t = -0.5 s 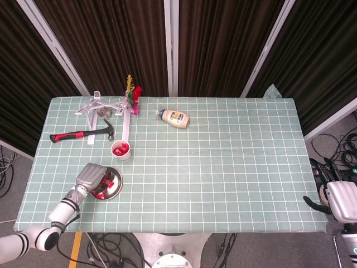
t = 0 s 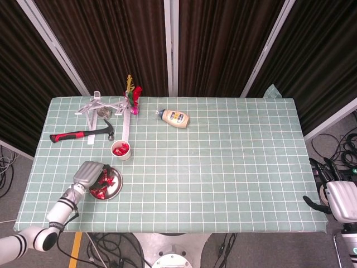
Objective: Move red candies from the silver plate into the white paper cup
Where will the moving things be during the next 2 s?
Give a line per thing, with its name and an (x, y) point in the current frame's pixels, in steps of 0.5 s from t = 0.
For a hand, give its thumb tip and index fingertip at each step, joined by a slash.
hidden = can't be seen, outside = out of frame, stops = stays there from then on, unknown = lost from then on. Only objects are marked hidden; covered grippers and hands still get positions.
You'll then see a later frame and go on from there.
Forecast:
red wrapped candy: (109, 180) (111, 152) (116, 149) (120, 150) (120, 150)
left robot hand: (105, 183)/(109, 175) (110, 155)/(111, 148) (113, 151)/(115, 143) (105, 154)/(107, 139) (88, 167)/(90, 152)

